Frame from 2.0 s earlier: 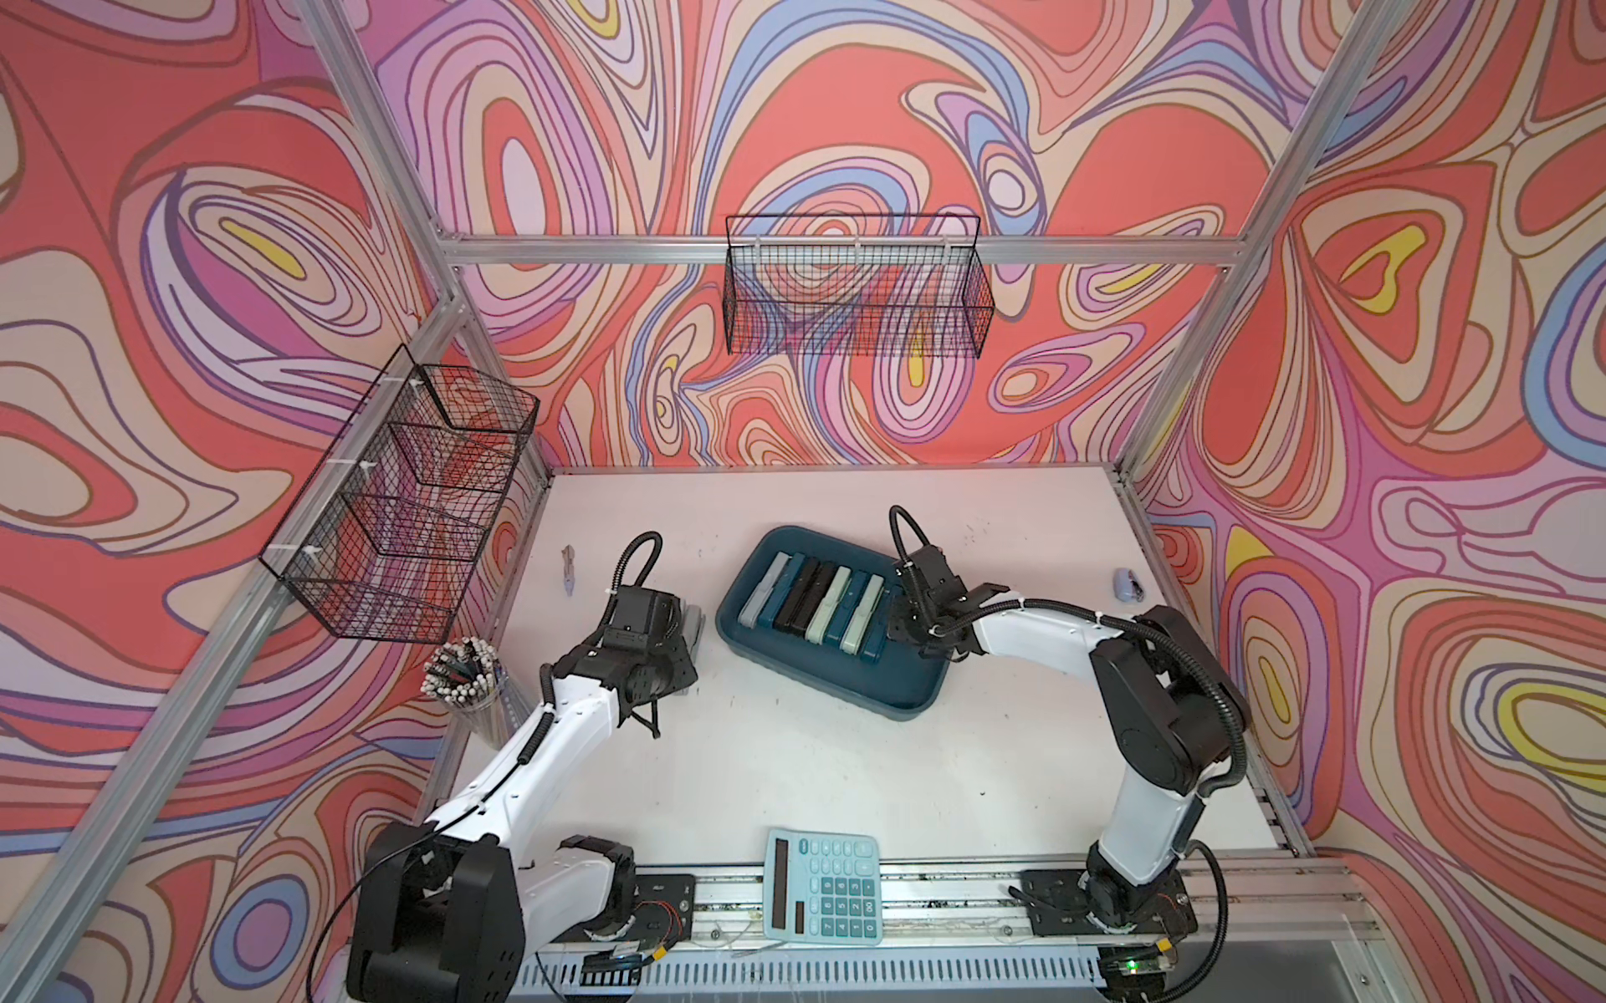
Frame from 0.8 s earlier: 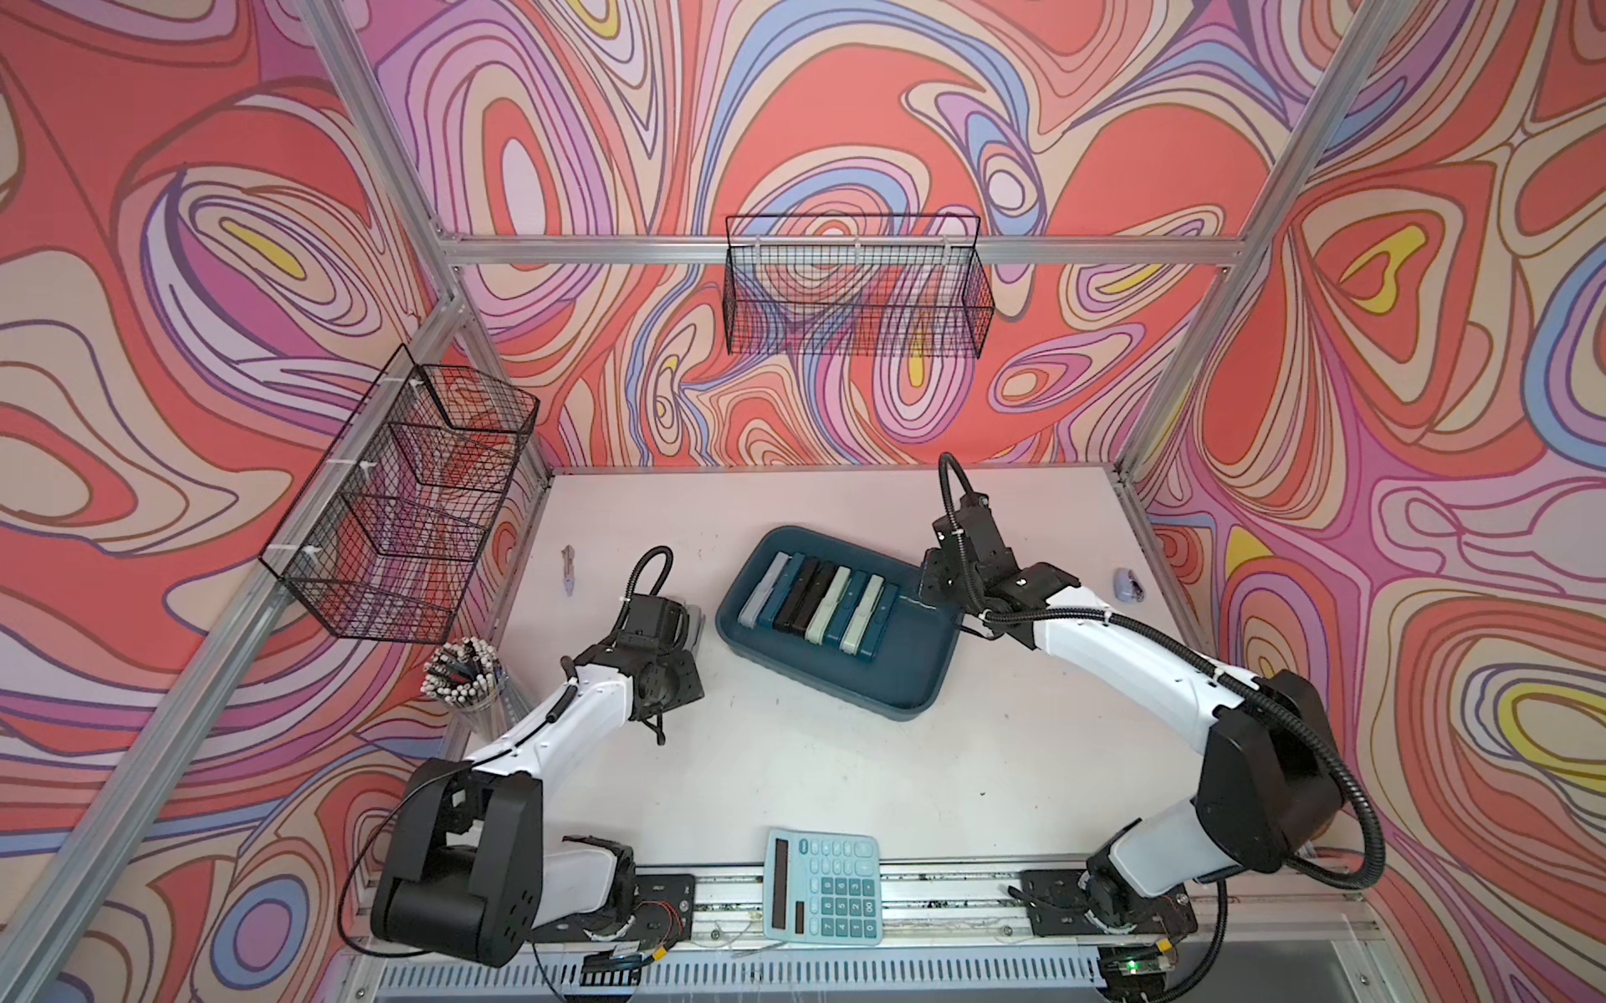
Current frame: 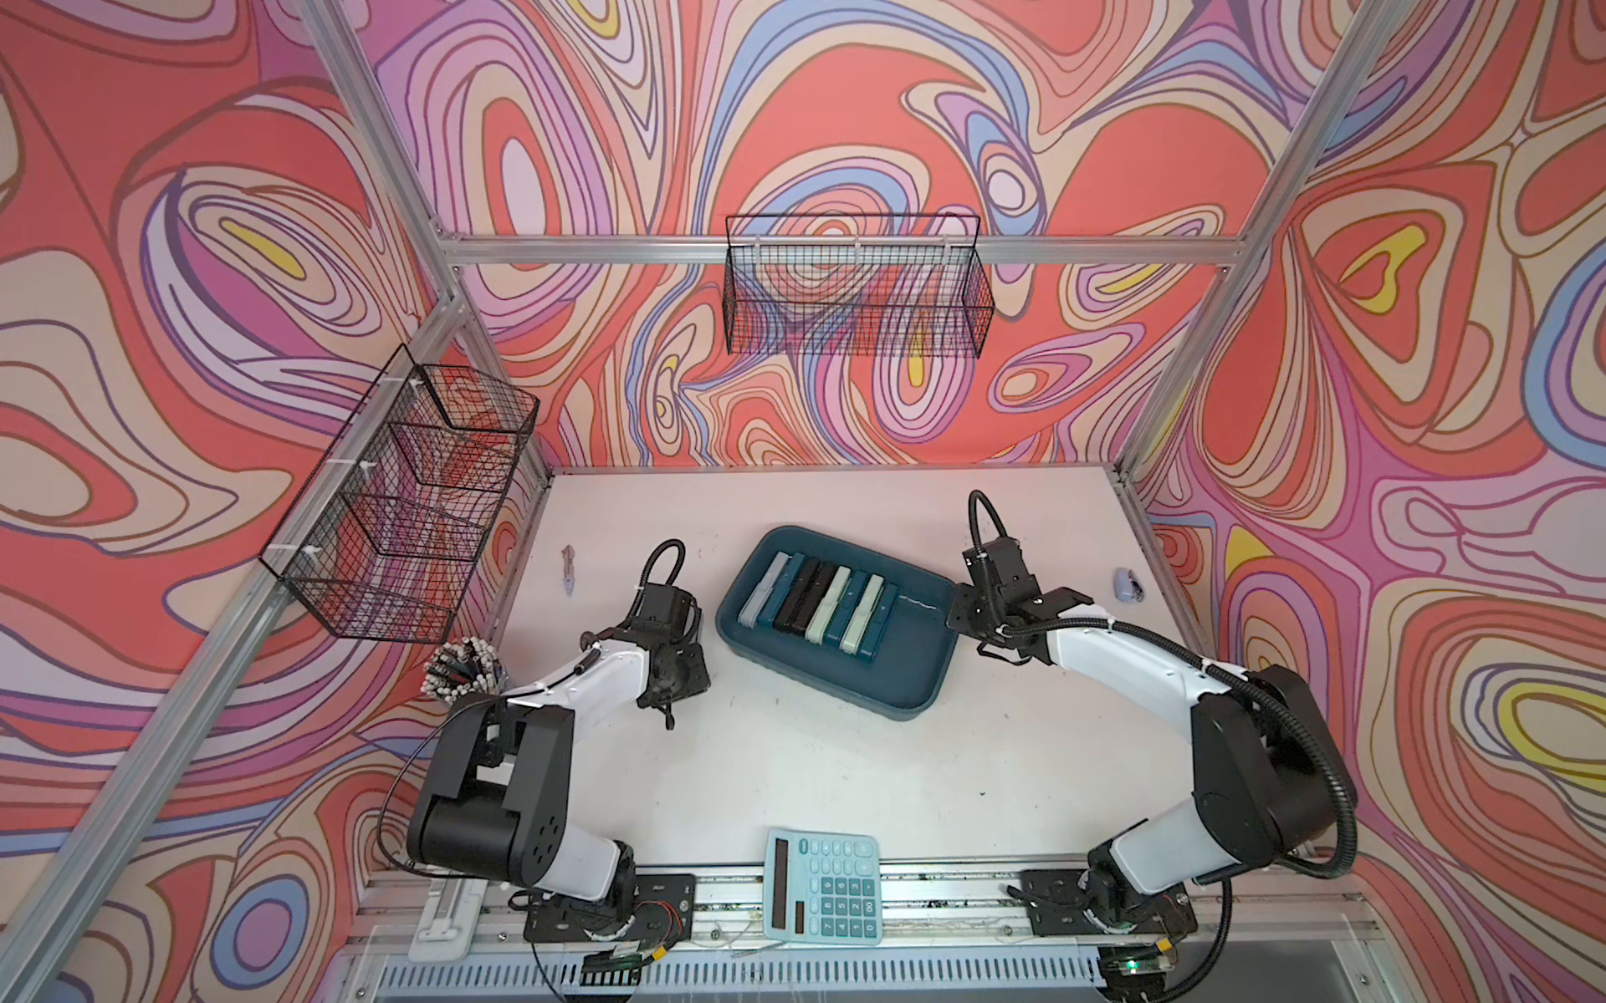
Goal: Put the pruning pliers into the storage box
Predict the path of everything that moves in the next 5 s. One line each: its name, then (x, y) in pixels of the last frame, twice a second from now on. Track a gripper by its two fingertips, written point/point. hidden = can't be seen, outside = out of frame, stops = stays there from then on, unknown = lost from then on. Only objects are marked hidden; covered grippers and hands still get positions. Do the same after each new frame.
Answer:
robot's left gripper: (675, 688)/(697, 680) (680, 683)/(695, 678) (683, 672)/(698, 667) (704, 607)/(720, 605) (814, 621)/(830, 625) (876, 658)/(892, 664) (895, 659)/(911, 665) stops
robot's right gripper: (952, 609)/(976, 617) (954, 616)/(960, 618) (964, 613)/(966, 614) (967, 620)/(968, 620) (964, 628)/(966, 628) (988, 597)/(1001, 606) (1013, 591)/(1026, 601) (1013, 597)/(1025, 607) (1012, 601)/(1024, 611) (1008, 604)/(1019, 613) (1002, 610)/(1013, 618)

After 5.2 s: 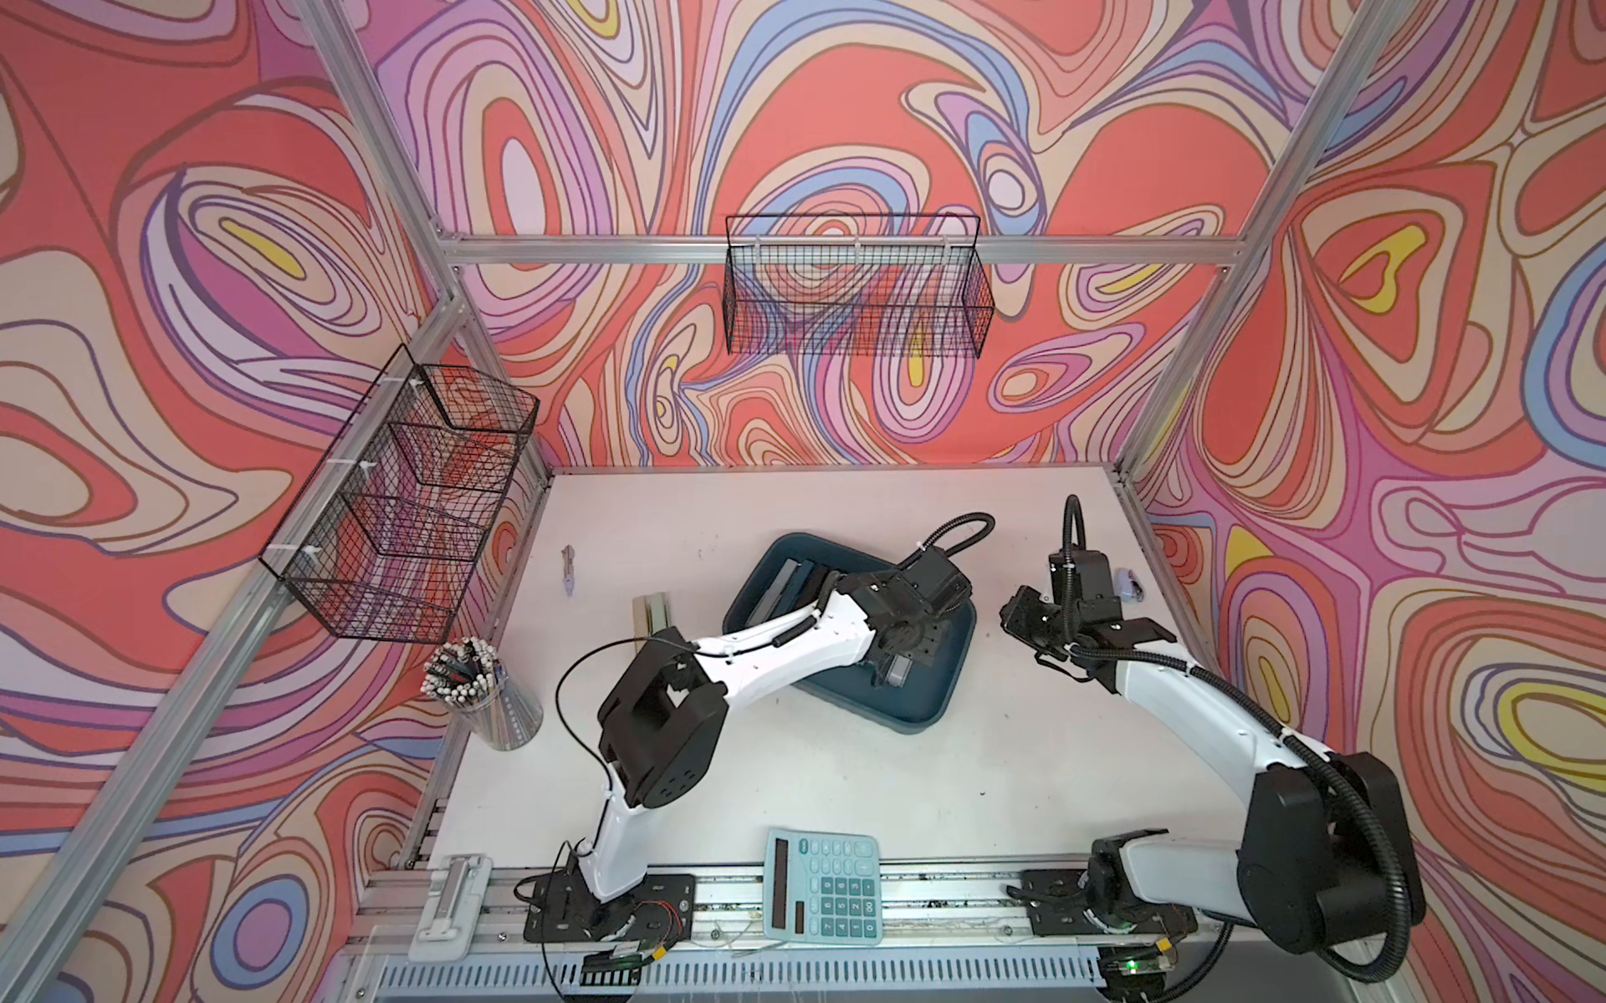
robot's left gripper: (902, 628)/(926, 637) (794, 580)/(819, 583) (709, 599)/(733, 596) (696, 607)/(718, 603) (680, 634)/(703, 628) (669, 647)/(699, 639) (658, 670)/(693, 659) (646, 685)/(685, 671) (647, 682)/(685, 670) (658, 655)/(685, 647) (665, 665)/(680, 661)
robot's right gripper: (1002, 611)/(1012, 617) (940, 627)/(941, 627) (932, 644)/(932, 644) (917, 640)/(917, 640) (915, 638)/(917, 639) (926, 611)/(936, 614) (939, 582)/(952, 586) (968, 574)/(981, 579) stops

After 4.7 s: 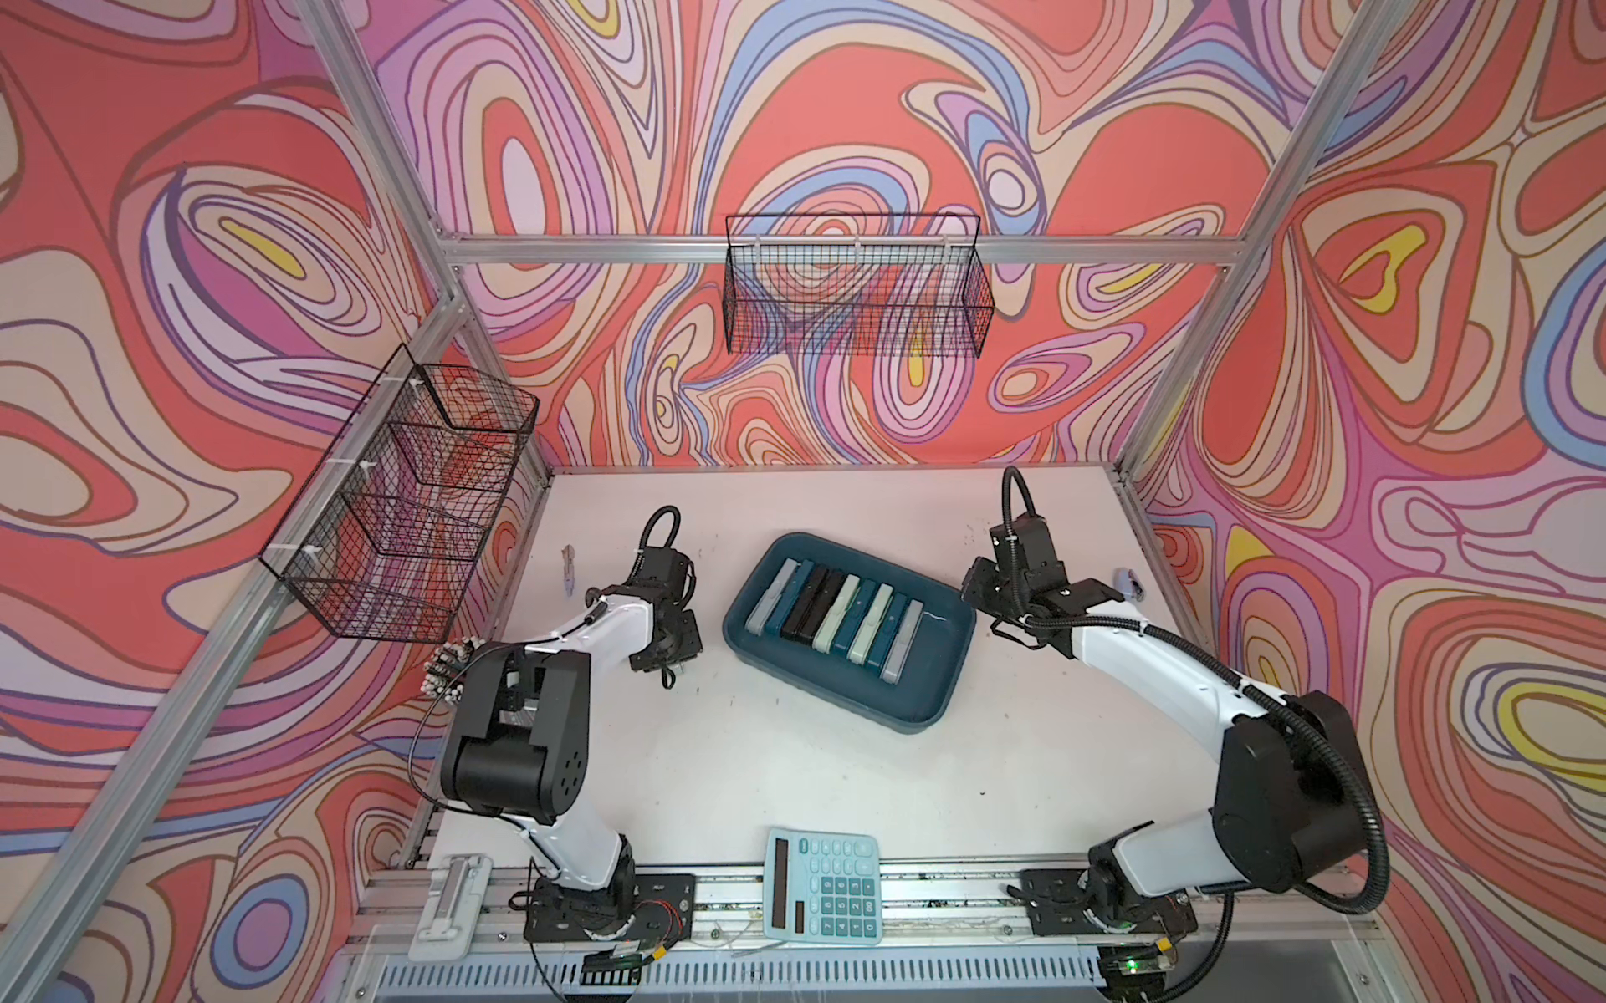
robot's left gripper: (663, 657)/(684, 651) (669, 661)/(684, 657) (689, 608)/(706, 606) (779, 592)/(796, 594) (893, 626)/(908, 632) (908, 649)/(923, 654) (922, 666)/(938, 672) (921, 669)/(935, 675) (916, 665)/(934, 672) (918, 652)/(940, 661) (833, 593)/(857, 596)
robot's right gripper: (970, 581)/(982, 587) (968, 583)/(980, 588) (970, 590)/(981, 595) (975, 587)/(987, 592) (1010, 578)/(1022, 585) (1018, 585)/(1030, 592) (1018, 589)/(1029, 596) (1022, 589)/(1034, 596) (1023, 593)/(1034, 600) (1027, 599)/(1037, 605) (959, 621)/(961, 622)

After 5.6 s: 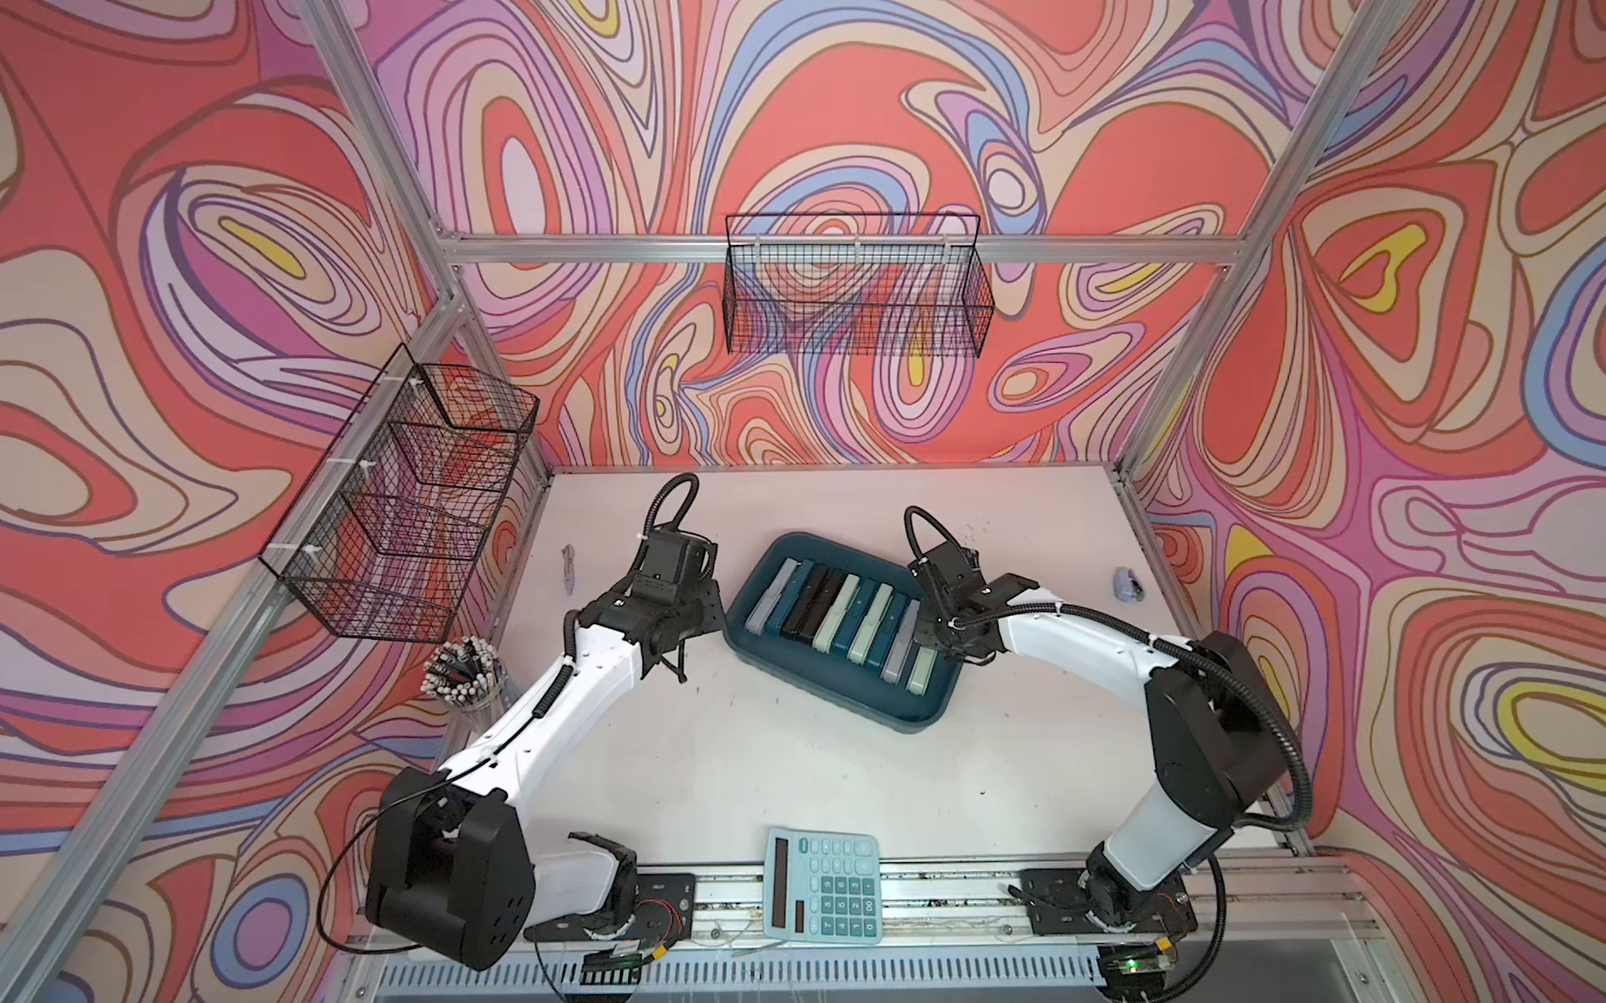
robot's left gripper: (689, 609)/(714, 603) (663, 623)/(689, 614) (666, 624)/(691, 615) (669, 627)/(694, 619) (669, 627)/(694, 619) (668, 629)/(694, 621) (669, 629)/(695, 621) (669, 633)/(694, 625) (647, 634)/(682, 621) (628, 636)/(669, 620) (625, 626)/(659, 614)
robot's right gripper: (939, 633)/(942, 634) (936, 637)/(939, 638) (919, 633)/(924, 635) (928, 640)/(945, 645) (913, 648)/(934, 655) (909, 648)/(929, 655) (909, 646)/(926, 651) (913, 643)/(927, 648) (920, 638)/(937, 643) (930, 606)/(950, 613) (941, 600)/(960, 608)

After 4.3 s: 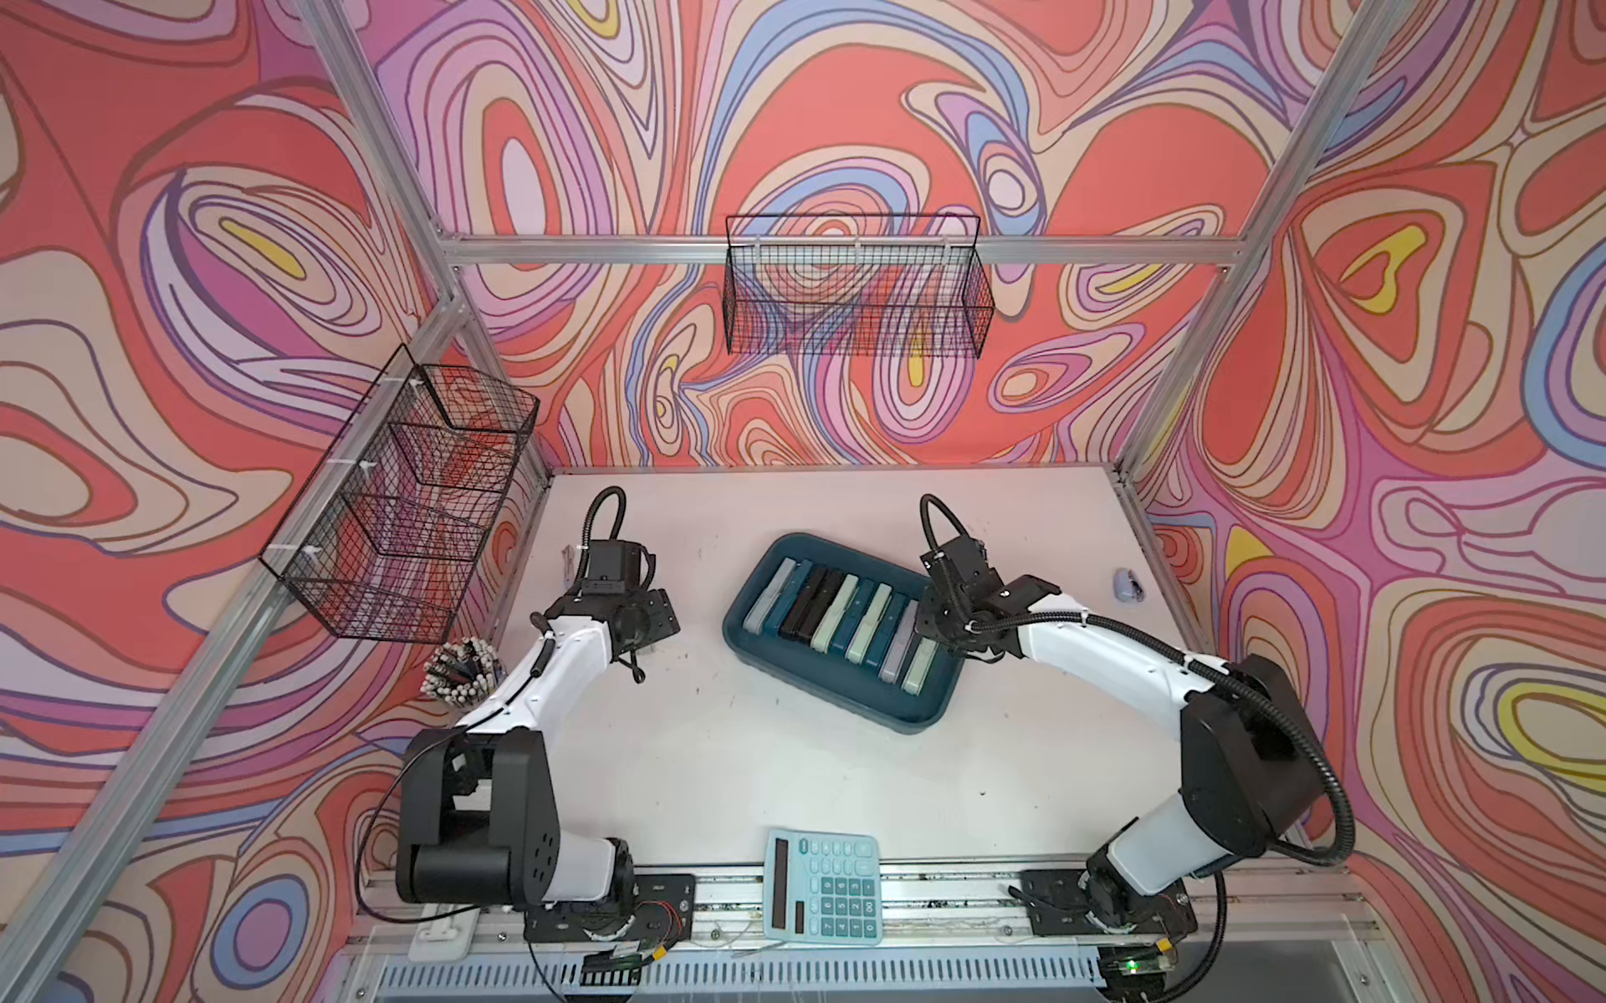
beige pruning pliers: hidden (640, 612) hidden hidden hidden hidden hidden hidden hidden hidden (934, 649)
robot's left gripper: (625, 635)/(667, 618) (627, 624)/(664, 610) (633, 636)/(658, 627) (638, 630)/(652, 626) (639, 630)/(652, 626) (635, 598)/(648, 593) (750, 593)/(765, 594) (855, 632)/(869, 635) (898, 650)/(912, 654) (913, 658)/(927, 662) (927, 658)/(940, 663)
robot's right gripper: (924, 618)/(944, 624) (939, 595)/(958, 602) (941, 598)/(958, 606) (941, 603)/(958, 610) (943, 602)/(960, 610) (948, 601)/(965, 609) (955, 597)/(971, 605) (974, 592)/(990, 601) (984, 602)/(1001, 612) stops

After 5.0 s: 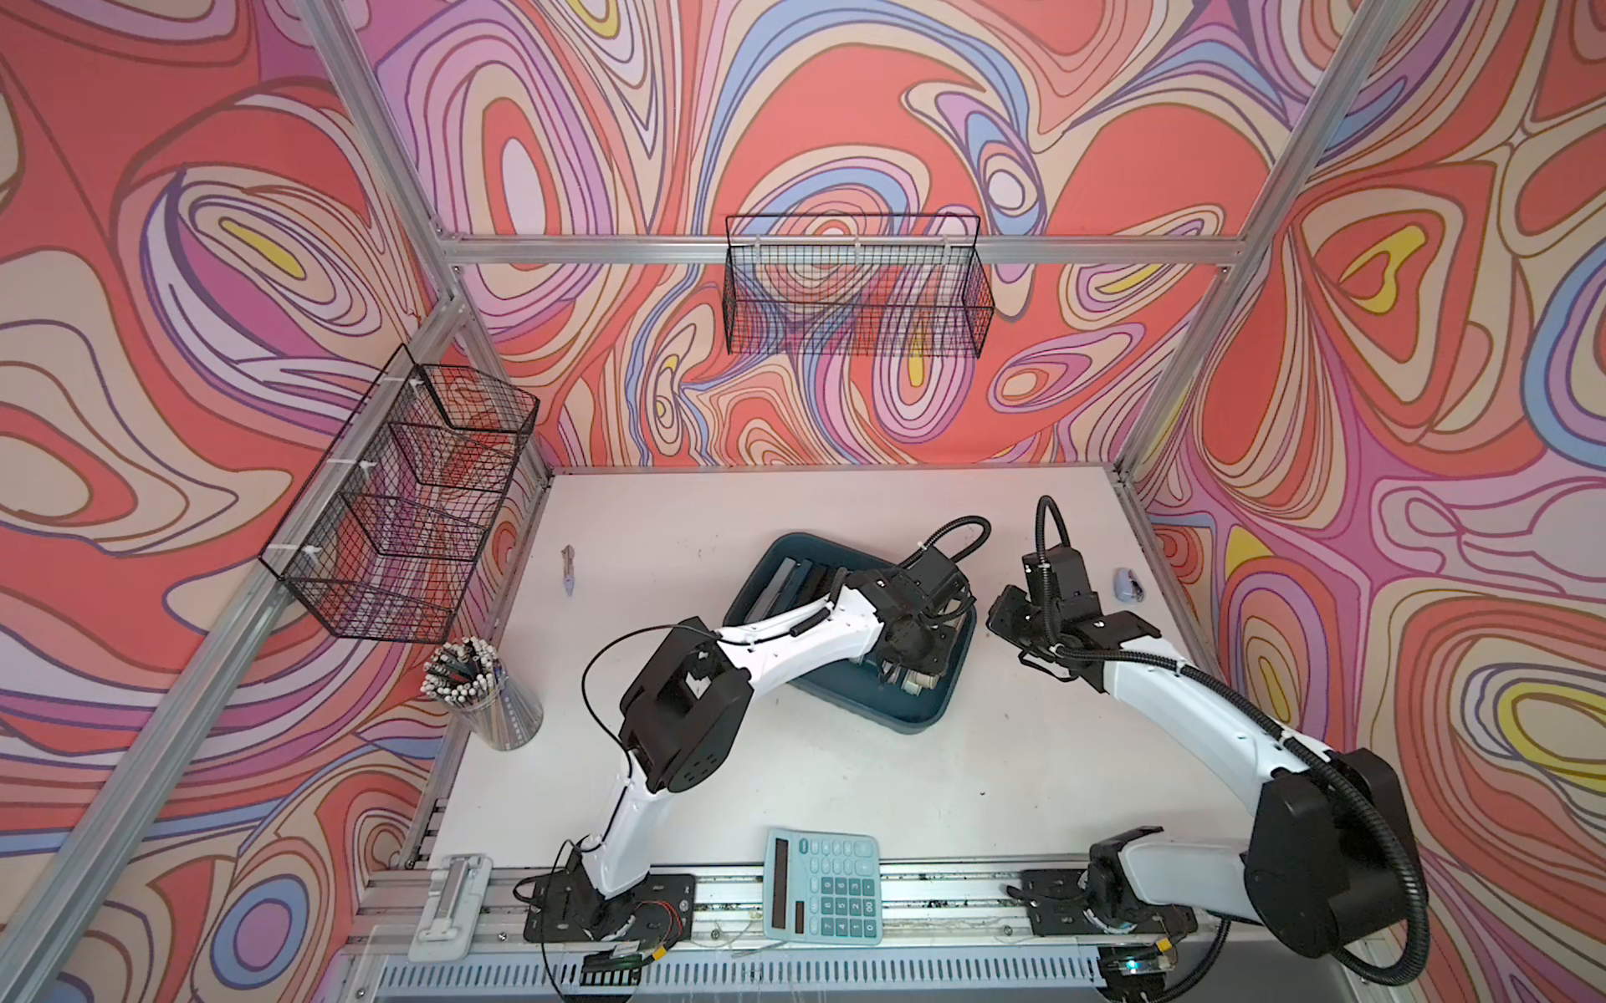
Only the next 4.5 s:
robot's left gripper: (927, 659)/(941, 663) (931, 662)/(944, 666) (928, 662)/(946, 667) (930, 656)/(953, 664) (844, 568)/(883, 579) (640, 589)/(694, 582) (595, 629)/(648, 617) (603, 611)/(660, 604) stops
robot's right gripper: (993, 610)/(1009, 619) (995, 613)/(1011, 623) (998, 615)/(1014, 625) (997, 614)/(1013, 624) (1014, 598)/(1031, 608) (1050, 548)/(1108, 579) (1063, 583)/(1122, 611) (1075, 573)/(1133, 596) (1045, 586)/(1102, 600) (1021, 577)/(1077, 584)

